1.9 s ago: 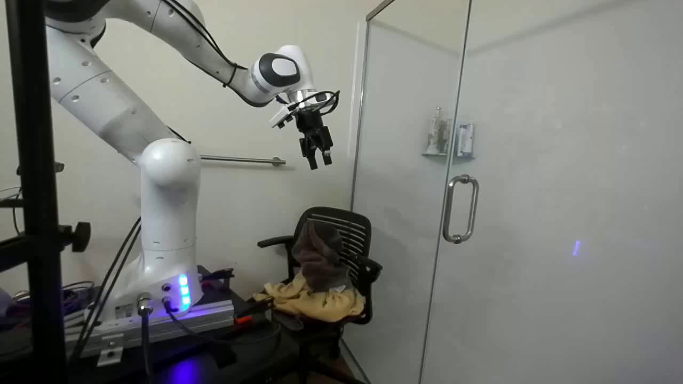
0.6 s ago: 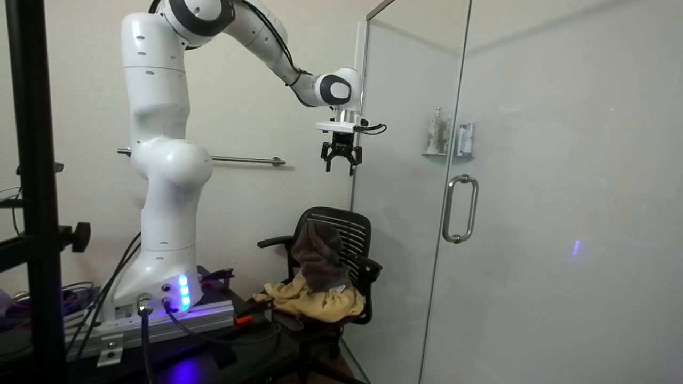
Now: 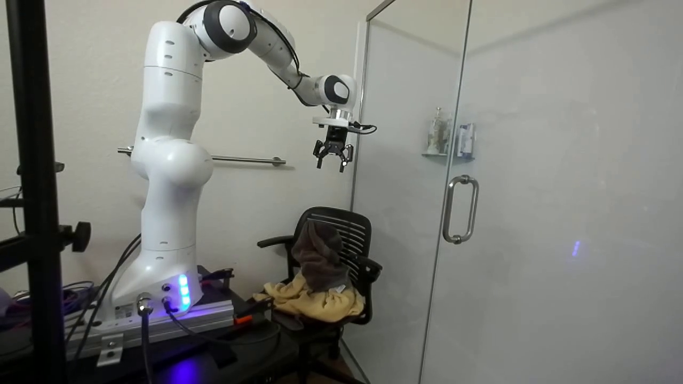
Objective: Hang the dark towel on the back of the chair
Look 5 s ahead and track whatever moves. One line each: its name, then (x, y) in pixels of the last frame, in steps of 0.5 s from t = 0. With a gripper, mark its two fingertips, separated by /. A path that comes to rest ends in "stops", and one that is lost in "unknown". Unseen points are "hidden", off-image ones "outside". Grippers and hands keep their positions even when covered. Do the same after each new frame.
gripper: (341, 172)/(320, 169) (334, 206)/(315, 201) (316, 220)/(297, 218) (337, 220)/(318, 216) (343, 204)/(324, 198) (345, 200)/(327, 193) (326, 212)/(311, 202) (314, 207)/(300, 195) (313, 221)/(298, 212) (307, 220)/(292, 216) (310, 221)/(294, 217)

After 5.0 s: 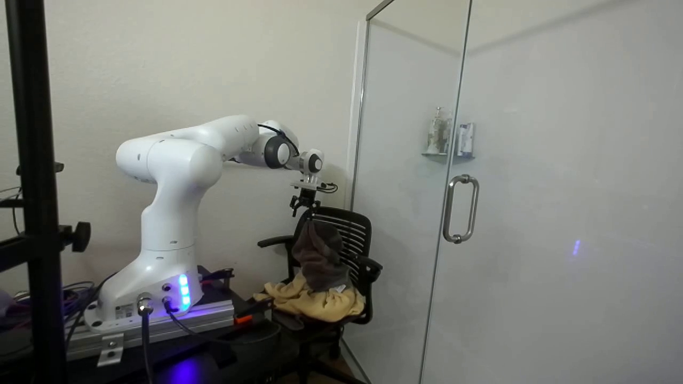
dark brown towel: (320, 258) (320, 258) (320, 258) (320, 258) (320, 258) (319, 258) (319, 253) (321, 234) (323, 212) (323, 192) (323, 172)
gripper: (310, 221)/(294, 217) (325, 226)/(309, 224) (322, 223)/(305, 220) (316, 228)/(300, 225) (310, 233)/(302, 231) (308, 231)/(306, 231) (313, 218)/(310, 218) (315, 186)/(313, 187) (321, 158)/(320, 159) (326, 140)/(325, 141) (331, 117)/(329, 118)

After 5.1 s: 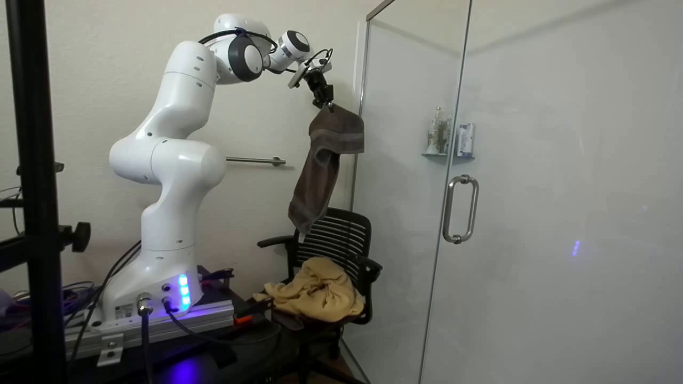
dark brown towel: (323, 166) (341, 173) (359, 180) (366, 177) (353, 169) (349, 165) (351, 162) (354, 160) (347, 161) (342, 164) (353, 168)
gripper: (332, 113)/(331, 115) (334, 126)/(332, 127) (362, 133)/(360, 133) (367, 124)/(365, 125) (355, 122)/(353, 123) (357, 113)/(356, 114) (358, 117)/(356, 118) (361, 114)/(360, 115) (346, 113)/(345, 114) (347, 122)/(345, 123) (361, 121)/(359, 122)

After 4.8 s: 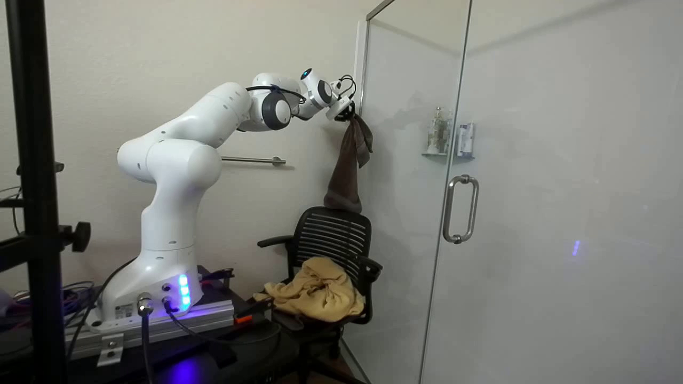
dark brown towel: (348, 166) (360, 171) (364, 169) (368, 165) (369, 165) (366, 169) (363, 164) (357, 162) (357, 170) (358, 164) (359, 164)
gripper: (355, 120)/(353, 121) (367, 126)/(365, 128) (369, 124)/(368, 126) (382, 103)/(381, 105) (374, 117)/(373, 118) (370, 120)/(368, 121) (366, 118)/(364, 120) (362, 119)/(361, 121) (362, 133)/(361, 135) (367, 118)/(366, 120) (372, 118)/(371, 120)

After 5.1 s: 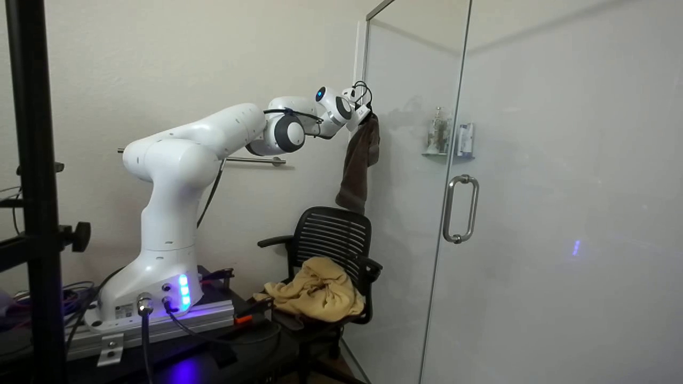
dark brown towel: (359, 164) (359, 171) (360, 178) (361, 184) (361, 190) (357, 192) (356, 192) (359, 191) (363, 190) (361, 185) (360, 176)
gripper: (372, 119)/(371, 121) (371, 128)/(370, 130) (370, 137)/(369, 139) (368, 154)/(367, 156) (367, 163)/(365, 164) (353, 160)/(351, 161) (356, 158)/(354, 158) (373, 162)/(371, 163) (371, 156)/(370, 158) (365, 148)/(364, 150) (364, 131)/(363, 133)

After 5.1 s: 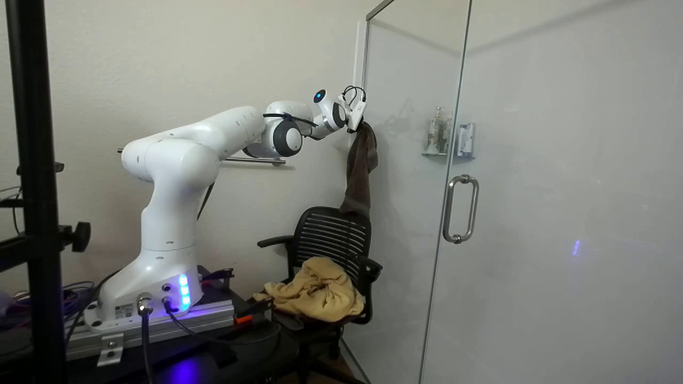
dark brown towel: (360, 173) (361, 166) (361, 168) (361, 170) (360, 171) (356, 166) (352, 171) (354, 180) (355, 188) stops
gripper: (363, 127)/(362, 129) (362, 118)/(362, 120) (369, 124)/(368, 126) (368, 125)/(367, 127) (364, 126)/(364, 128) (351, 114)/(351, 116) (356, 127)/(356, 129) (358, 145)/(358, 146) (362, 155)/(361, 156) (355, 157)/(353, 158) (341, 153)/(339, 153)

